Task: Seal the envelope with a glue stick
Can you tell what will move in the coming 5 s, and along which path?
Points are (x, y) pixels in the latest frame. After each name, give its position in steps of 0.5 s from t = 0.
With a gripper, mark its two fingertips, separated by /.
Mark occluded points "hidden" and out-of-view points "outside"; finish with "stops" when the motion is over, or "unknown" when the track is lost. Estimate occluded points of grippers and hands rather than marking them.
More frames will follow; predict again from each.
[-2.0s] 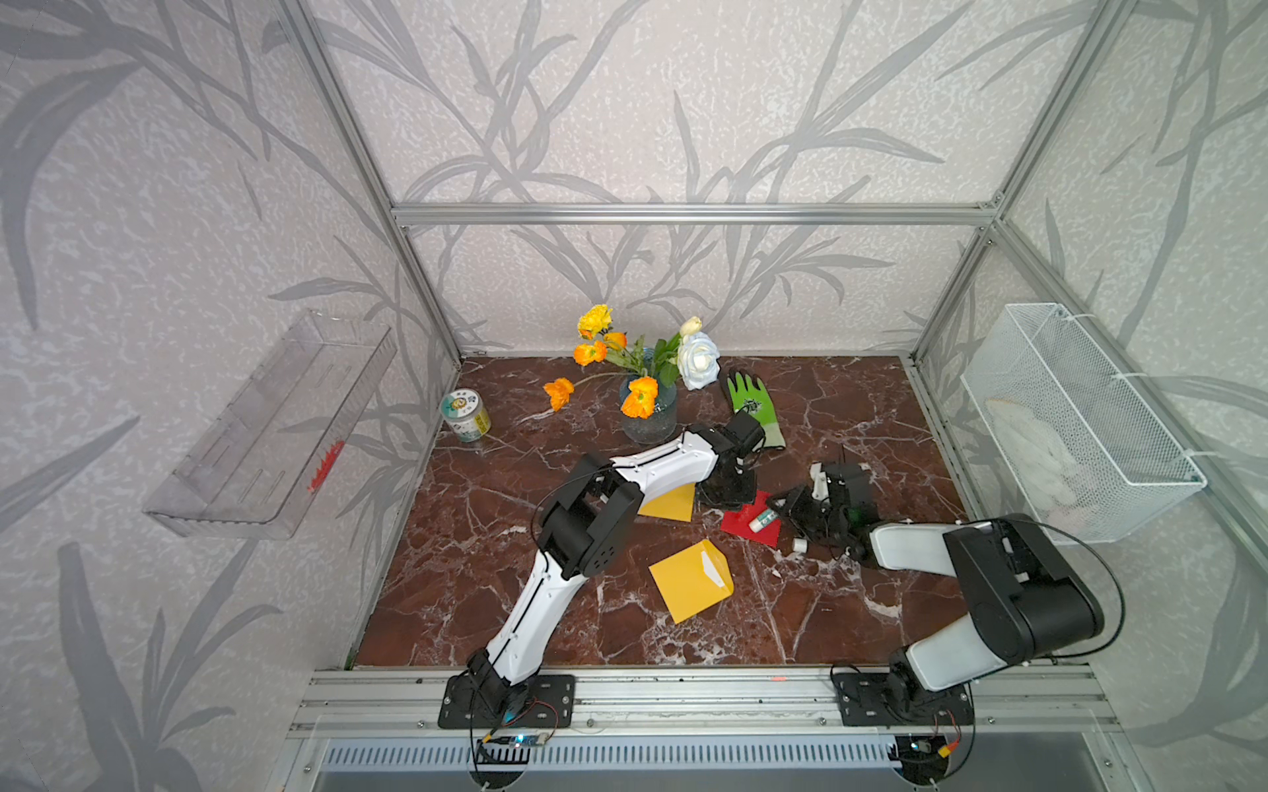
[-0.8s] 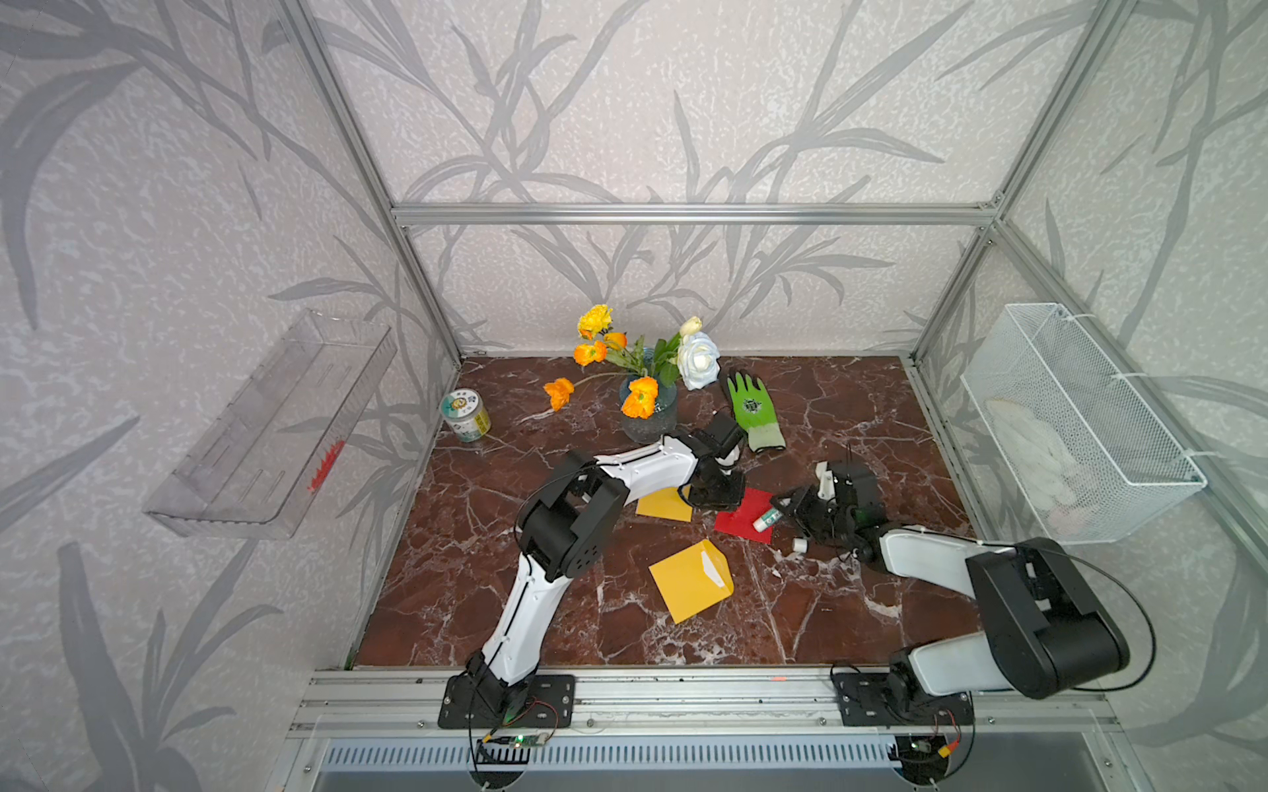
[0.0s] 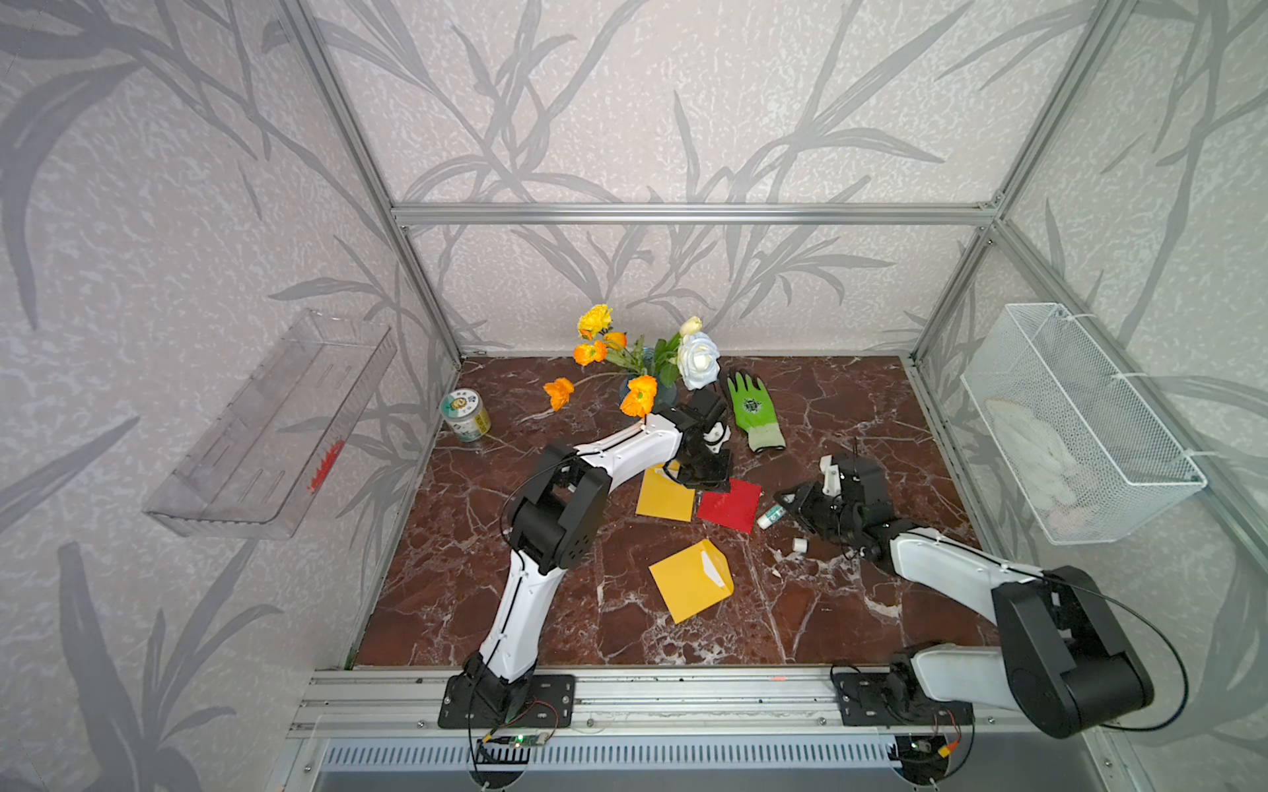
glue stick: (775, 513) (775, 513) (775, 513) (775, 513) (776, 513) (777, 513) (777, 514) (777, 504) (771, 495) (741, 527) (717, 570)
left gripper: (711, 489)/(719, 487) (701, 479)/(709, 477) (706, 482)/(714, 480) (711, 486)/(719, 484) (711, 486)/(719, 484) (705, 491)/(713, 489) (702, 498)/(710, 496) (705, 478)/(713, 475) (701, 466)/(709, 461) (676, 539)/(682, 533) (670, 570)/(676, 564)
right gripper: (777, 503)/(785, 515) (777, 503)/(785, 515) (777, 503)/(785, 515) (777, 503)/(785, 515) (778, 503)/(786, 515) (779, 503)/(787, 515) (779, 504)/(787, 516) (778, 494)/(787, 507) (770, 484)/(780, 499) (737, 516)/(749, 532) (709, 562)/(723, 576)

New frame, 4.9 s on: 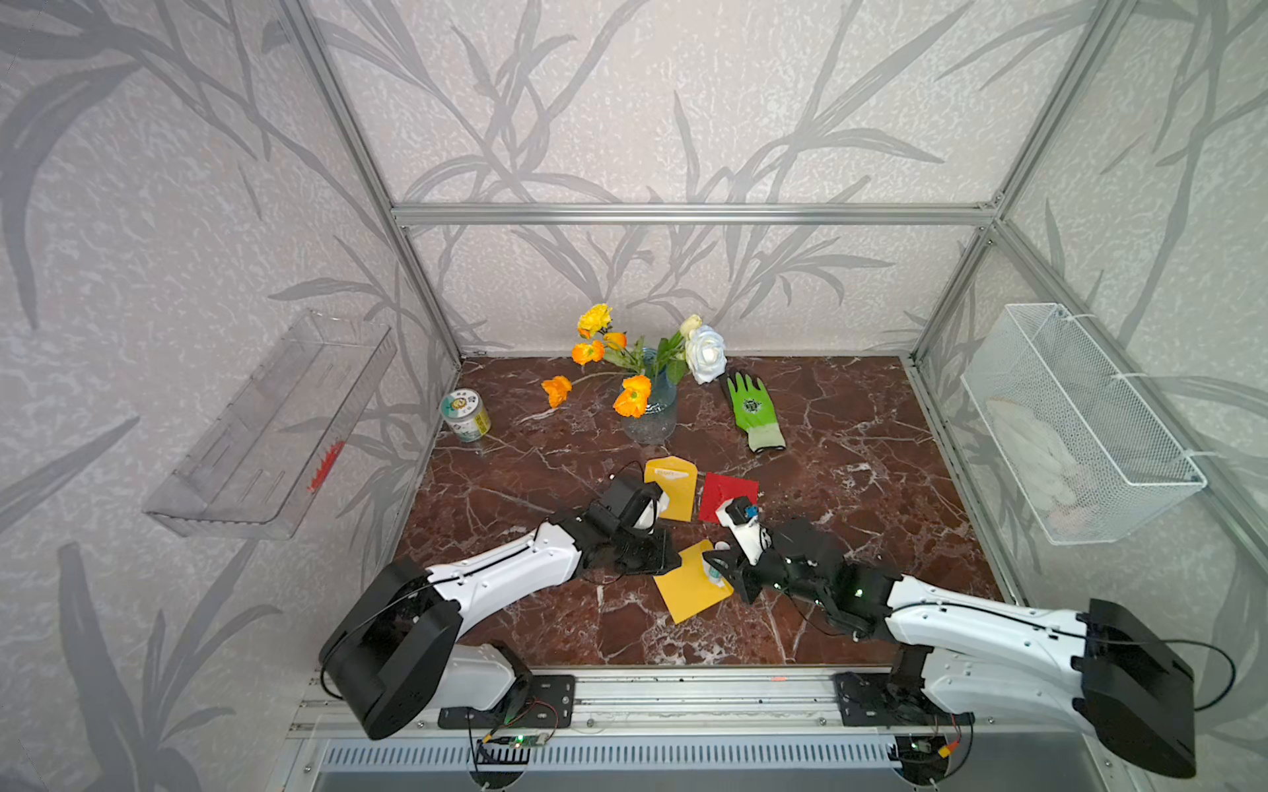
glue stick: (719, 570) (713, 569) (715, 569) (720, 569) (715, 563) (721, 563) (752, 527) (782, 537) (797, 549) stops
left gripper: (668, 570)/(674, 564) (673, 576)/(679, 570) (674, 580)/(680, 574) (676, 580)/(682, 574) (676, 580)/(682, 574) (677, 579)/(683, 573) (684, 568)/(690, 562) (712, 549)/(720, 544) (726, 556)/(733, 552) stops
right gripper: (711, 562)/(725, 576) (704, 562)/(718, 576) (705, 563)/(719, 577) (711, 563)/(724, 577) (707, 557)/(719, 571) (714, 554)/(725, 570) (747, 517)/(760, 531) (781, 526)/(792, 541) (797, 537)/(807, 553) stops

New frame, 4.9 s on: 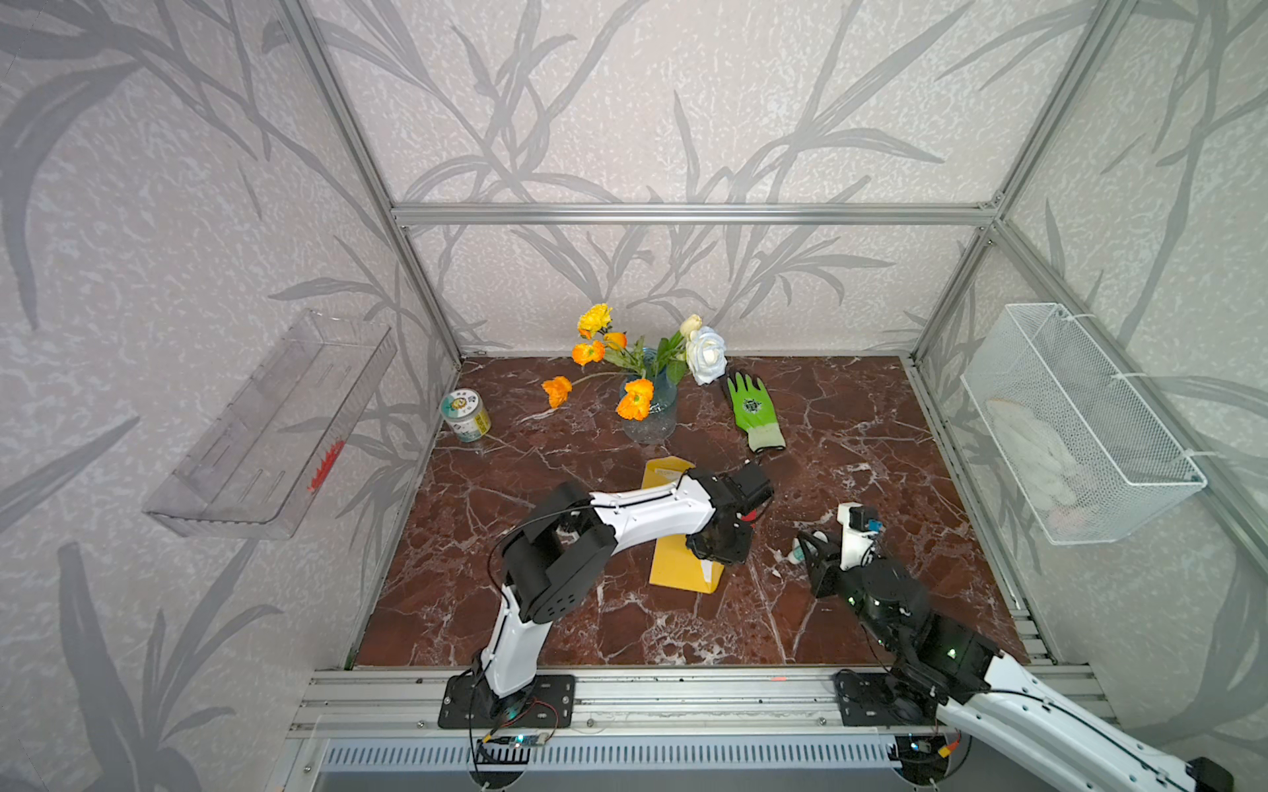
left gripper: (723, 562)/(731, 558) (717, 546)/(725, 543) (706, 553)/(714, 549) (701, 561)/(709, 557) (704, 565)/(712, 562) (706, 569)/(714, 567) (701, 571)/(709, 569) (693, 569)/(701, 566) (685, 560)/(693, 556) stops

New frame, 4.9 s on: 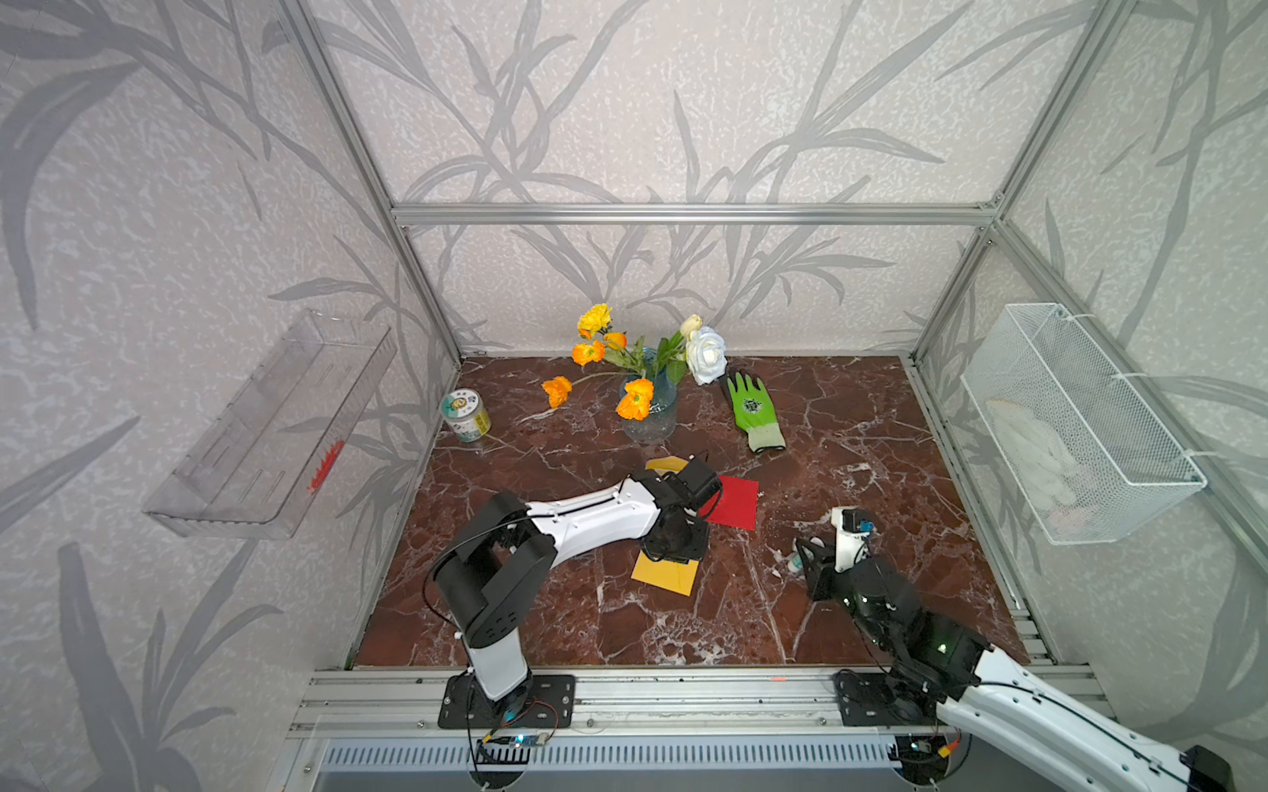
glue stick: (798, 562) (798, 562) (797, 562) (796, 562) (796, 561) (796, 560) (796, 560) (796, 564) (783, 556) (732, 508) (685, 472)
left gripper: (684, 560)/(691, 556) (684, 564)/(692, 560) (685, 568)/(693, 564) (689, 565)/(697, 561) (693, 566)/(701, 562) (696, 556)/(704, 552) (693, 544)/(701, 541) (656, 535)/(664, 531) (650, 507)/(658, 503) stops
right gripper: (798, 550)/(808, 566) (798, 550)/(807, 566) (797, 550)/(807, 566) (796, 550)/(806, 566) (796, 549)/(806, 565) (796, 548)/(806, 564) (796, 548)/(806, 564) (796, 552)/(806, 568) (781, 546)/(792, 560) (730, 497)/(741, 512) (682, 463)/(692, 477)

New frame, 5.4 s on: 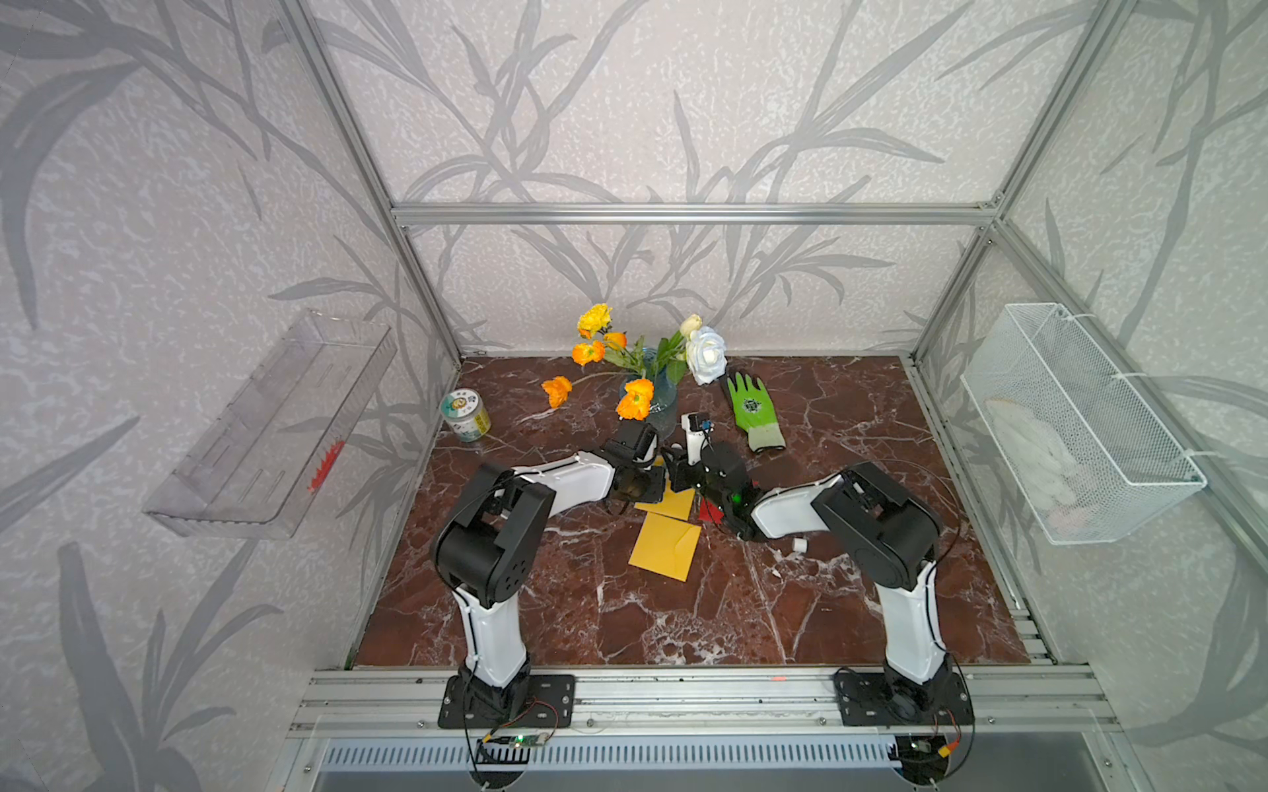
glue stick: (674, 469) (670, 475) (670, 482) (678, 490) (682, 492) (675, 491) (678, 499) stops
right gripper: (670, 461)/(678, 477) (666, 468)/(674, 483) (666, 474)/(673, 490) (674, 482)/(680, 498) (678, 484)/(684, 500) (671, 483)/(677, 499) (674, 491)/(680, 507) stops

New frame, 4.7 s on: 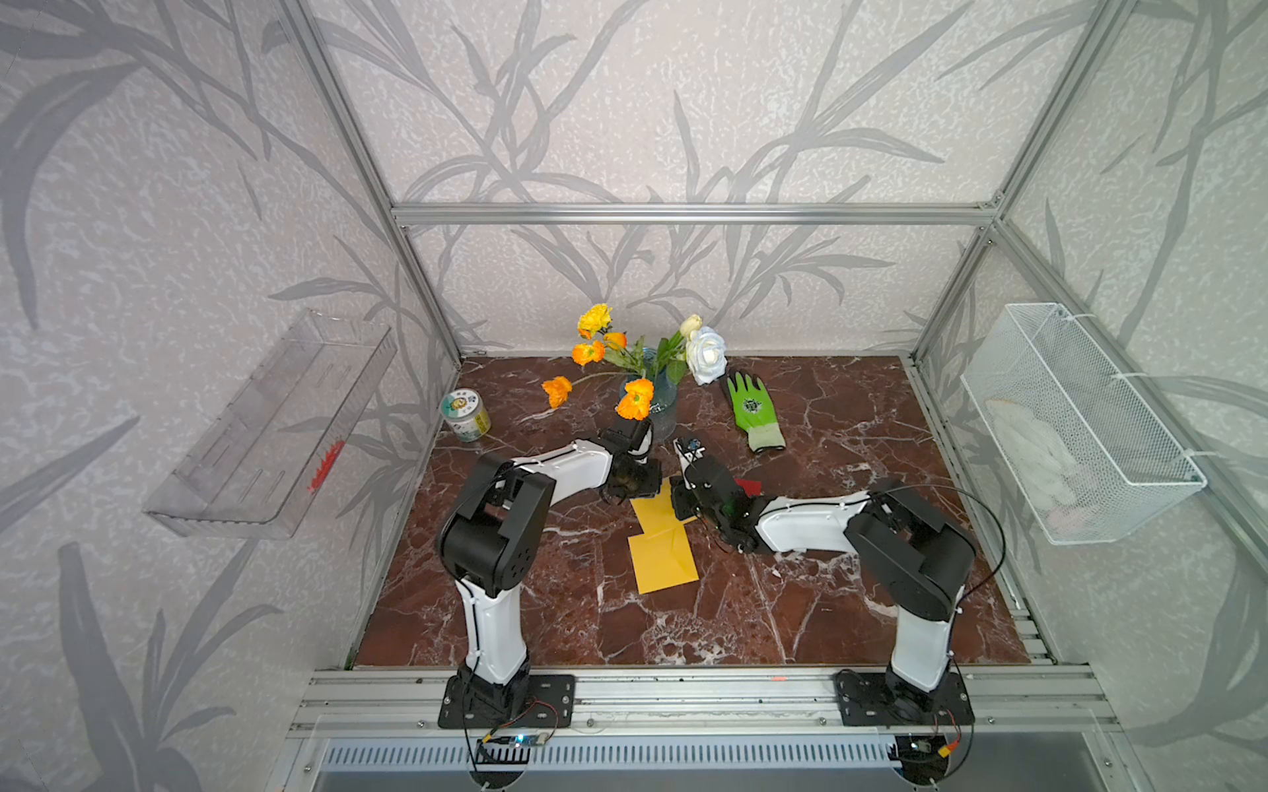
glue stick: (678, 495) (685, 501) (680, 498) (680, 507) (692, 503) (713, 495) (746, 512) (761, 524) (771, 530) stops
left gripper: (644, 497)/(652, 493) (644, 497)/(652, 493) (644, 497)/(652, 493) (644, 497)/(652, 493) (644, 497)/(652, 493) (645, 497)/(653, 493) (647, 497)/(655, 493) (664, 492)/(672, 488) (672, 501)/(680, 497) (671, 497)/(679, 493) (668, 490)/(676, 486)
right gripper: (674, 487)/(680, 503) (682, 493)/(688, 509) (676, 490)/(682, 506) (676, 499)/(682, 515) (690, 495)/(697, 510) (713, 486)/(721, 501) (748, 502)/(754, 518) (763, 514)/(769, 530) (773, 520)/(779, 536) stops

